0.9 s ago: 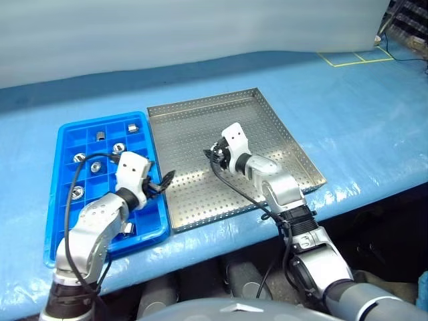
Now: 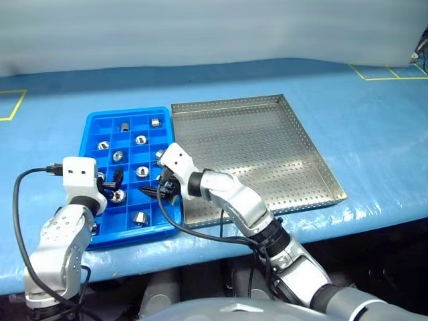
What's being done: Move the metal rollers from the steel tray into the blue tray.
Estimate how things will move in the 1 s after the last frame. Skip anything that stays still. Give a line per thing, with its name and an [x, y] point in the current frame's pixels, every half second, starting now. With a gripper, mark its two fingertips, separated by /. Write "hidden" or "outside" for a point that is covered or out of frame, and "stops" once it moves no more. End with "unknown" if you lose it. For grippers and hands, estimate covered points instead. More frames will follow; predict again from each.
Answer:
left gripper: [98, 167]/[121, 168] [130, 148]/[154, 156] [147, 154]/[169, 162]
right gripper: [139, 189]/[156, 165] [213, 138]/[231, 120] [226, 156]/[241, 139]

